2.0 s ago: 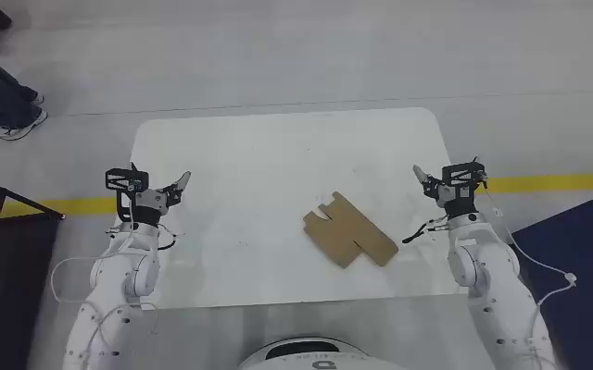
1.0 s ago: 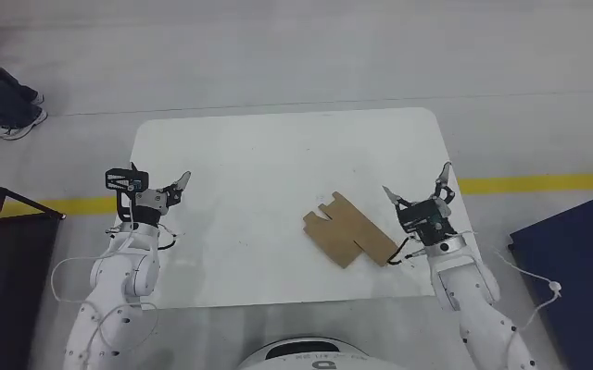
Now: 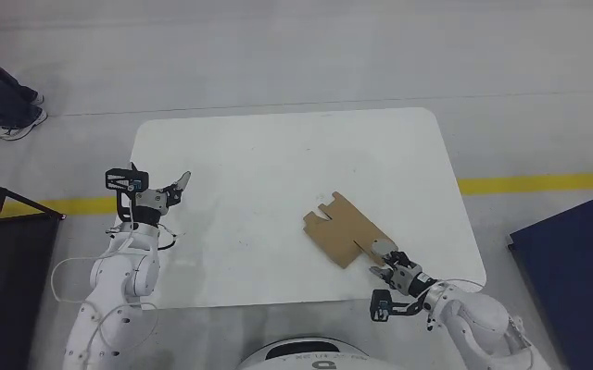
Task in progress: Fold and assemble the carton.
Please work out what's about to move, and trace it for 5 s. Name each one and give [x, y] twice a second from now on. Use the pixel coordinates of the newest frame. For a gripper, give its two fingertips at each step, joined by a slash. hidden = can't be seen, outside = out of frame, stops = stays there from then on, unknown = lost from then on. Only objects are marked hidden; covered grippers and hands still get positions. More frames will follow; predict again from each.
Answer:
brown cardboard carton: [349, 230] [347, 231] [347, 229] [345, 221] [346, 213] [323, 189] [331, 171] [346, 155] [361, 139] [361, 133] [363, 120]
robot's right gripper: [371, 271]/[376, 240] [382, 247]/[385, 226] [374, 235]/[376, 214] [367, 210]/[368, 210] [374, 199]/[374, 199] [348, 179]/[349, 178] [311, 204]/[311, 204] [330, 169]/[330, 169] [336, 162]/[336, 162] [342, 162]/[343, 161] [372, 133]/[373, 133]

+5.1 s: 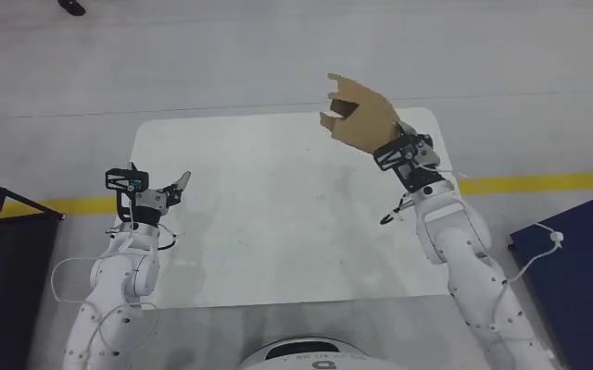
brown cardboard carton: [363, 117] [403, 103] [382, 117] [335, 142] [323, 153] [304, 171] [293, 188] [288, 198] [279, 185] [271, 168] [267, 155]
robot's left gripper: [130, 166]/[191, 174] [130, 166]/[191, 174] [130, 165]/[191, 173] [227, 168]/[265, 187] [233, 177]/[254, 174] [256, 187]/[248, 170] [264, 188]/[262, 174] [269, 185]/[269, 178] [259, 171]/[259, 171] [248, 158]/[248, 158] [251, 167]/[251, 166]
robot's right gripper: [395, 123]/[396, 122] [453, 109]/[454, 109] [454, 111]/[455, 111] [364, 140]/[365, 140] [365, 140]/[366, 140] [333, 157]/[333, 156] [320, 171]/[320, 170] [314, 178]/[314, 177] [321, 177]/[341, 151] [319, 197]/[349, 160] [312, 201]/[343, 162]

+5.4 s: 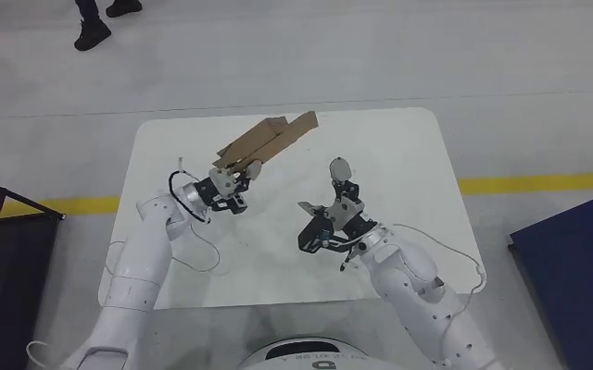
brown cardboard carton: [264, 144] [283, 160] [282, 161] [288, 169] [293, 169] [309, 158] [313, 154] [318, 142] [321, 139] [319, 140] [314, 145]
robot's left gripper: [263, 161]/[263, 161] [284, 188]/[284, 187] [285, 187]/[285, 186] [290, 198]/[290, 198] [289, 201]/[289, 201] [259, 206]/[248, 166] [256, 205]/[236, 160] [263, 193]/[237, 147] [269, 200]/[267, 173] [281, 199]/[285, 182] [292, 193]/[296, 181]
robot's right gripper: [299, 204]/[333, 159] [290, 210]/[329, 158] [316, 189]/[348, 156] [335, 169]/[345, 154] [329, 162]/[329, 162] [339, 158]/[340, 157] [344, 152]/[344, 152] [361, 140]/[360, 140] [359, 139]/[359, 139] [358, 141]/[357, 141] [350, 147]/[350, 147]

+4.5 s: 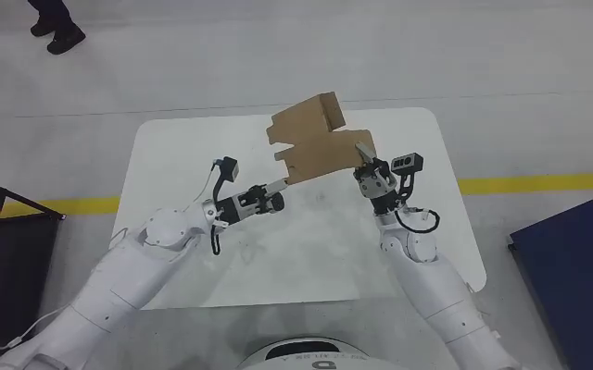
brown cardboard carton: [319, 140] [314, 146] [308, 149] [302, 148] [296, 153] [286, 161] [290, 171] [299, 178] [304, 178] [299, 174] [300, 176]
robot's left gripper: [281, 198]/[286, 182] [292, 193]/[296, 181] [291, 186]/[293, 178] [281, 177]/[281, 169] [284, 176]/[284, 176] [278, 176]/[278, 176] [292, 192]/[292, 192] [292, 201]/[292, 201] [288, 196]/[288, 196] [275, 181]/[275, 181] [280, 184]/[280, 184]
robot's right gripper: [358, 141]/[357, 141] [350, 147]/[350, 147] [346, 147]/[345, 148] [336, 152]/[335, 152] [337, 153]/[336, 154] [388, 137]/[364, 148] [357, 148]/[330, 158] [347, 157]/[317, 173] [352, 155]/[315, 172] [348, 170]/[308, 189] [347, 167]/[309, 186]

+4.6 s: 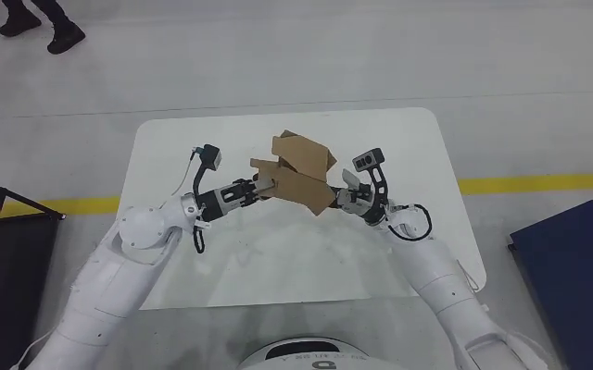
brown cardboard carton: [298, 173] [300, 176] [301, 179] [301, 175] [301, 176] [304, 174] [310, 169] [334, 165] [334, 166] [330, 172] [330, 171]
robot's left gripper: [275, 181]/[275, 180] [281, 184]/[281, 184] [279, 182]/[279, 182] [279, 179]/[279, 179] [267, 166]/[270, 159] [234, 191]/[226, 159] [272, 192]/[281, 170] [269, 184]/[276, 159] [274, 177]/[277, 148] [287, 175]/[307, 148] [281, 172]/[304, 145]
robot's right gripper: [347, 172]/[307, 191] [345, 162]/[310, 181] [340, 163]/[309, 182] [318, 166]/[315, 168] [323, 161]/[322, 161] [326, 153]/[326, 153] [321, 158]/[321, 159] [339, 152]/[338, 153] [350, 149]/[350, 149] [343, 155]/[342, 156] [345, 156]/[345, 157]

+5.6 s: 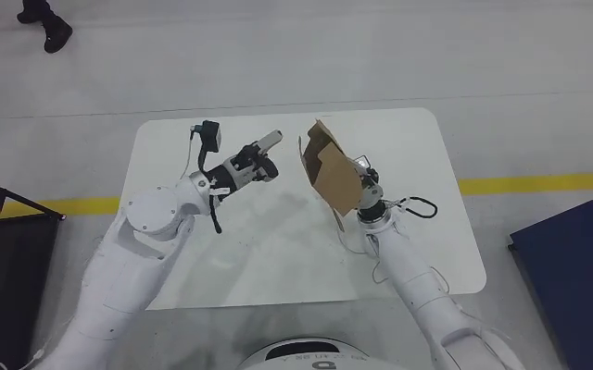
robot's left gripper: [273, 165]/[281, 132] [281, 170]/[307, 150] [274, 164]/[307, 146] [273, 159]/[299, 136] [270, 155]/[309, 147] [263, 153]/[305, 143] [274, 159]/[279, 122] [271, 156]/[285, 127] [250, 133]/[291, 148] [277, 136]/[322, 153] [270, 131]/[318, 154]

